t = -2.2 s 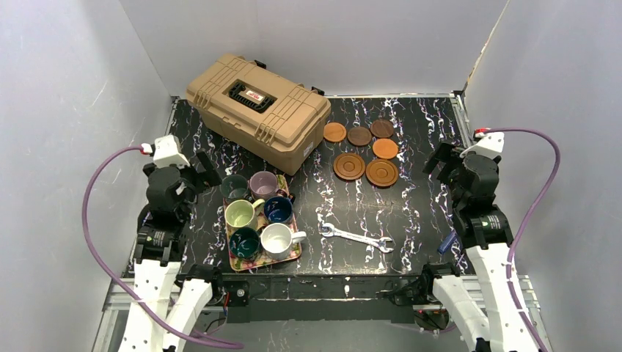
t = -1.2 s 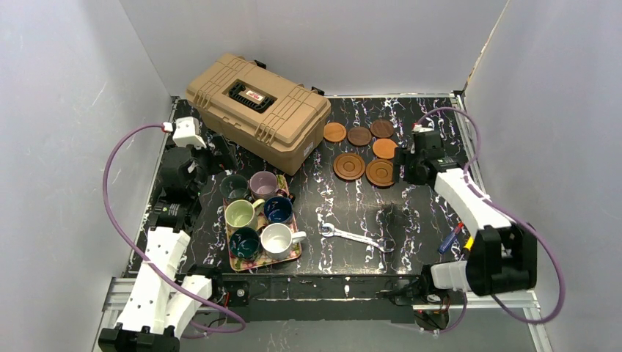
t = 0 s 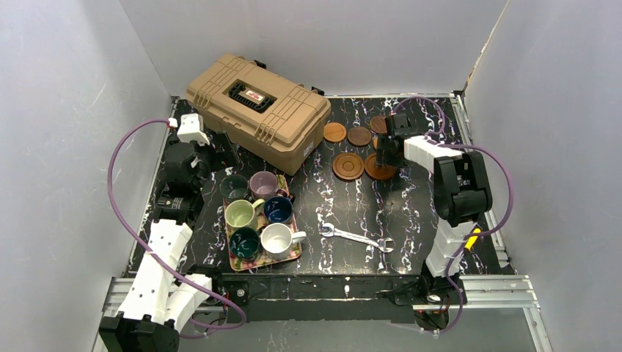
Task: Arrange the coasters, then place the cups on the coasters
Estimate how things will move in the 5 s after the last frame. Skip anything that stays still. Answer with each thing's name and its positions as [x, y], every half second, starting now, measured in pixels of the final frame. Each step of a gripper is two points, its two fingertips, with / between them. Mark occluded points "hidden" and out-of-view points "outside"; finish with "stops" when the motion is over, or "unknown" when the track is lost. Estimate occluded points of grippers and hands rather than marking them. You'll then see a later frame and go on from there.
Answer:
large brown grooved coaster: [380, 166] [406, 163] [434, 160] [434, 159] [434, 159] [434, 159] hidden hidden hidden hidden [434, 159]
small orange coaster: [386, 143] [388, 142] [388, 142] [388, 142] [388, 142] [390, 144] [394, 153] [401, 161] [407, 166] stops
right gripper: [379, 165]/[389, 166] [407, 161]/[416, 163] [433, 157]/[441, 160] [389, 127]/[402, 131] [369, 132]/[380, 133] [374, 139]/[385, 141] [379, 155]/[390, 156] [383, 162]/[393, 163] [385, 164]/[396, 165] [372, 161]/[385, 162] [345, 165]/[358, 164]

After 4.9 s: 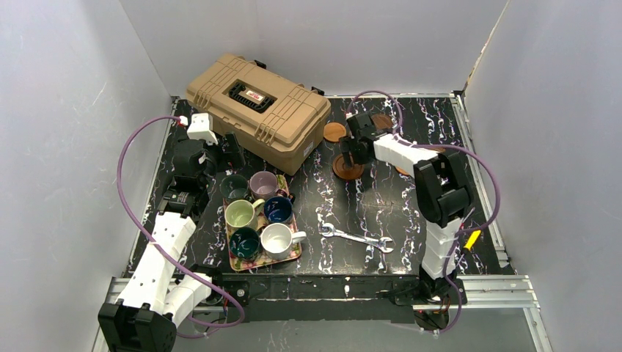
small dark brown coaster: [380, 123] [380, 123] [380, 123] [380, 123] [380, 123] [380, 123] [381, 123] [387, 126] [394, 133] [394, 142] [393, 145]
large brown grooved coaster: [349, 166] [352, 167] [374, 169] [378, 168] stops
right gripper: [345, 164]/[358, 163] [350, 165]/[361, 165] [372, 166]/[382, 166] [376, 164]/[386, 164] [371, 150]/[385, 151] [360, 126]/[374, 127] [361, 124]/[373, 126] [371, 128]/[382, 130] [380, 138]/[390, 139] [382, 146]/[393, 146] [382, 150]/[393, 150]

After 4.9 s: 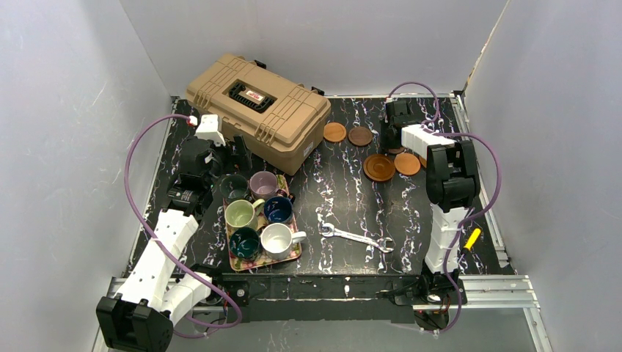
small dark brown coaster: [360, 136] [360, 136] [360, 136] [360, 136] [362, 135] [382, 129] [397, 130] [408, 136] [413, 142] stops
right gripper: [382, 150]/[393, 150] [381, 151]/[393, 151] [379, 149]/[390, 149] [368, 129]/[380, 131] [367, 133]/[378, 134] [386, 127]/[396, 128] [399, 131]/[409, 132] [406, 139]/[415, 140] [407, 146]/[417, 147] [407, 147]/[418, 148] [393, 142]/[405, 143]

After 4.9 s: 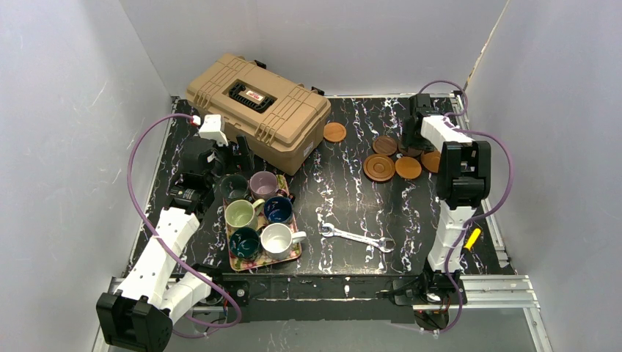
small orange coaster: [334, 132] [334, 132] [334, 132] [335, 131] [341, 134] [354, 146] [359, 150] stops
right gripper: [404, 145]/[416, 147] [360, 132]/[373, 132] [336, 130]/[349, 129] [332, 133]/[344, 133] [340, 139]/[350, 138] [352, 151]/[363, 150] [359, 153]/[369, 152] [363, 155]/[373, 154] [361, 154]/[373, 153] [370, 160]/[384, 158] [372, 148]/[387, 148]

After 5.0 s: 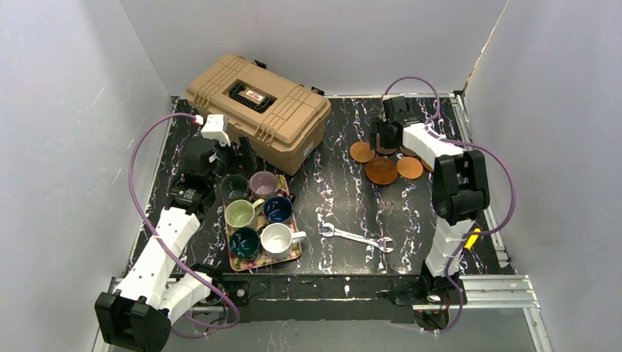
white mug: [279, 241] [279, 241] [279, 241] [279, 241] [279, 241] [279, 241] [279, 241] [279, 241] [278, 241] [281, 241] [308, 218]
left gripper: [247, 137]/[255, 168] [248, 137]/[256, 169] [248, 137]/[256, 169] [248, 137]/[256, 169] [248, 137]/[256, 169] [247, 139]/[254, 171] [229, 150]/[235, 177] [222, 157]/[227, 181] [221, 159]/[226, 183] stops
right gripper: [372, 148]/[387, 148] [364, 133]/[378, 134] [363, 135]/[376, 136] [366, 137]/[378, 138] [372, 136]/[383, 137] [380, 127]/[396, 129] [345, 180]/[362, 187] [305, 222]/[317, 230] [286, 236]/[296, 243] [289, 233]/[298, 240] [318, 211]/[326, 217]

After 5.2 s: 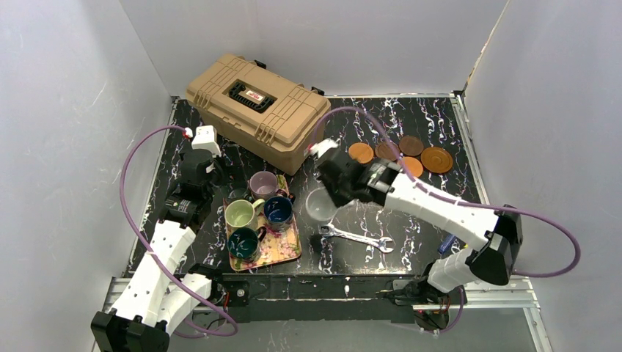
white mug: [323, 205] [353, 161] [362, 148] [364, 146] stops
right gripper: [332, 198]/[340, 204] [361, 150]/[369, 153] [369, 136]/[376, 136] [369, 133]/[376, 132] [368, 133]/[376, 131] [365, 132]/[375, 131] [361, 127]/[375, 128] [363, 122]/[379, 125] [365, 119]/[381, 127] [364, 122]/[379, 130] [362, 124]/[378, 133]

